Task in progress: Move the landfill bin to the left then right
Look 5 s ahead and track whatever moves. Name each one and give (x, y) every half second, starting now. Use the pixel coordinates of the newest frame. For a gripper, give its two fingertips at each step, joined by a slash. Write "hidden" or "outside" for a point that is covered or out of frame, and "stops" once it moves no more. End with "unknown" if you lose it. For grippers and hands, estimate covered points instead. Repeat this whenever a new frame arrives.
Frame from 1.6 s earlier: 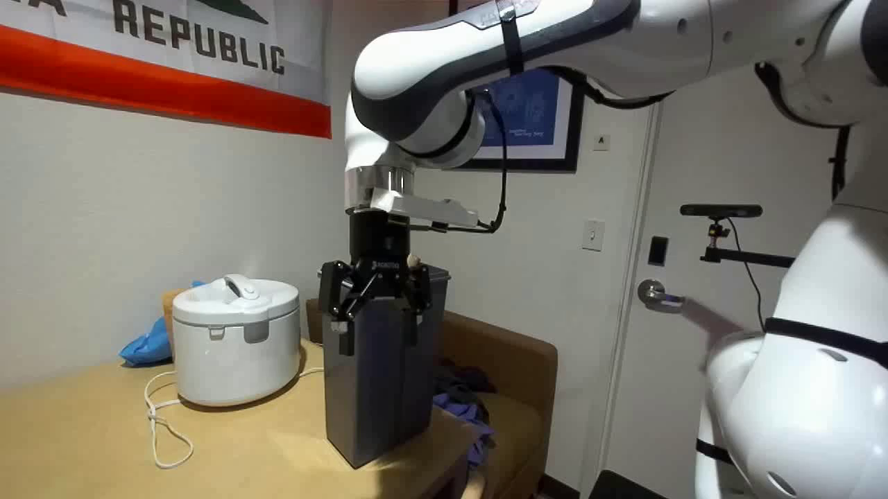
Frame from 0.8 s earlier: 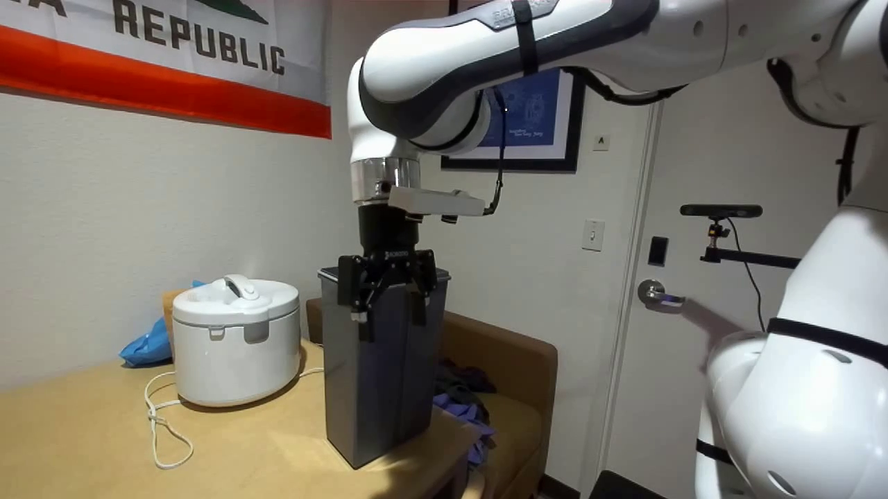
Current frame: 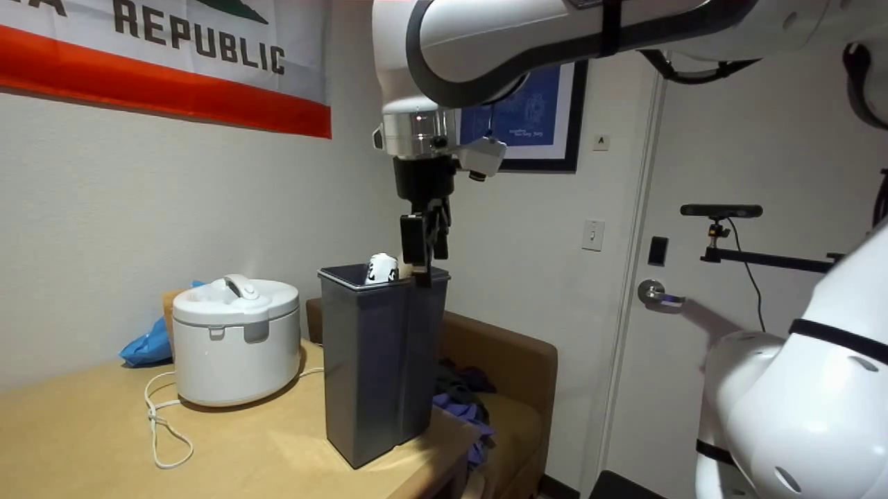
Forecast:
dark gray landfill bin: (383, 360) (383, 360) (383, 360) (383, 360) (383, 360) (383, 360) (385, 360) (394, 358) (396, 357) (382, 361) (361, 359)
gripper: (437, 260)/(423, 286) (425, 266)/(412, 291) (417, 265)/(426, 291) (413, 261)/(434, 286) (397, 277)/(417, 302) (391, 286)/(408, 310) (393, 306)/(402, 319) (395, 310)/(396, 312) (393, 311)/(394, 313) (383, 311)/(385, 313) (358, 299)/(360, 301)

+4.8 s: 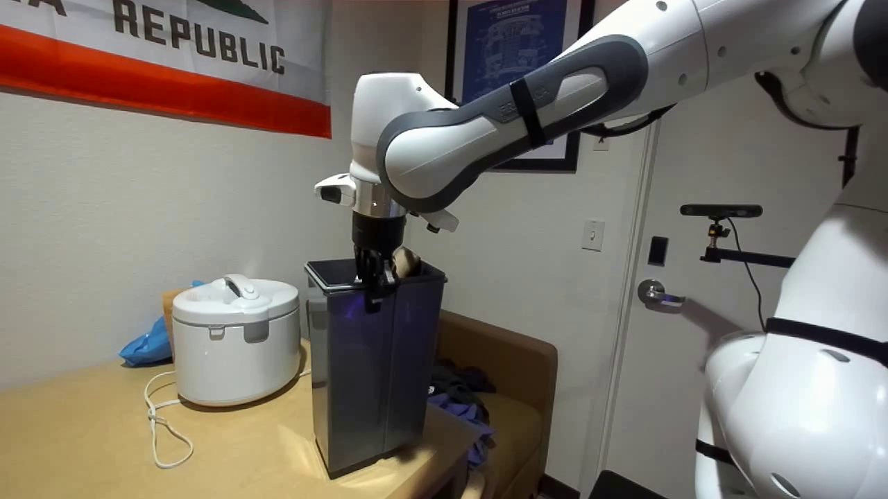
dark gray landfill bin: (373, 363) (344, 353) (314, 343) (283, 340) (246, 361) (208, 381) (169, 397) (129, 412) (100, 423) (103, 424) (108, 423)
gripper: (370, 307)/(371, 310) (338, 287)/(340, 289) (293, 276)/(296, 278) (292, 283)/(294, 285) (271, 333)/(274, 335) (210, 307)/(213, 310) (152, 320)/(156, 323) (105, 357)/(109, 360) (91, 357)/(99, 361) (69, 289)/(110, 311) (70, 232)/(128, 263)

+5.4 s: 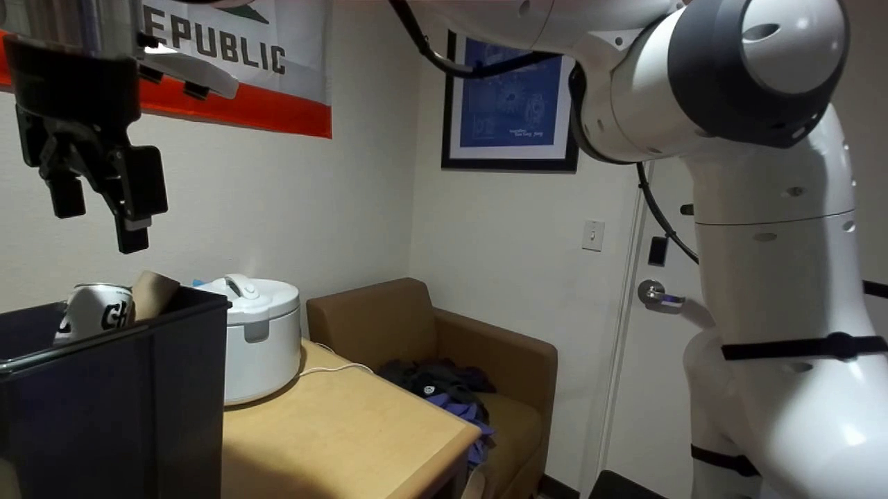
dark gray landfill bin: (108, 423) (108, 423) (108, 423) (108, 423) (108, 423) (110, 422) (120, 421) (133, 419) (199, 397) (265, 376) (310, 374)
gripper: (67, 215)/(129, 247) (60, 231)/(124, 262) (65, 288)/(128, 313) (63, 326)/(124, 350) (76, 375)/(118, 392) (101, 383)/(108, 386) (104, 383)/(108, 385) (119, 376)/(123, 378) (173, 344)/(176, 346) (253, 323)/(255, 326) (318, 321)/(319, 323)

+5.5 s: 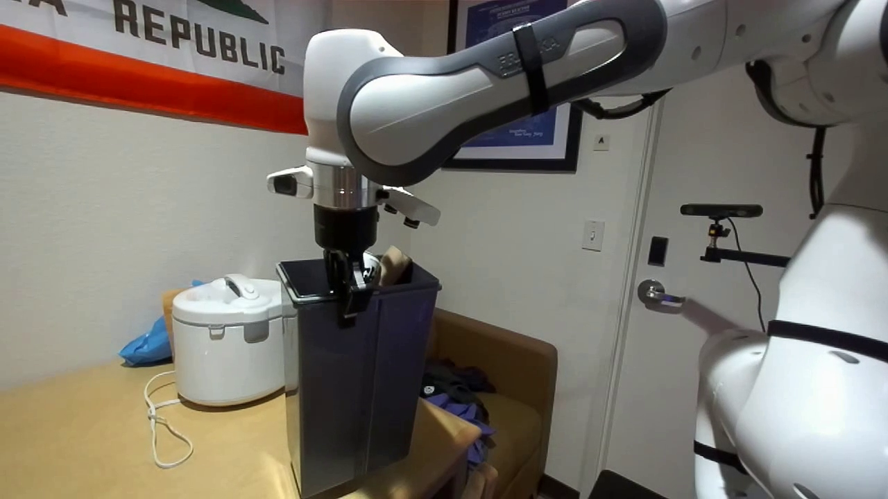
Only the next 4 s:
dark gray landfill bin: (357, 373) (363, 372) (369, 371) (356, 363) (351, 360) (350, 359) (360, 361) (372, 364) (373, 366)
gripper: (343, 323)/(345, 326) (346, 336)/(348, 338) (367, 324)/(369, 325) (369, 318)/(371, 319) (353, 319)/(355, 321) (358, 318)/(360, 320) (370, 315)/(372, 317) (385, 317)/(387, 318) (380, 310)/(386, 315)

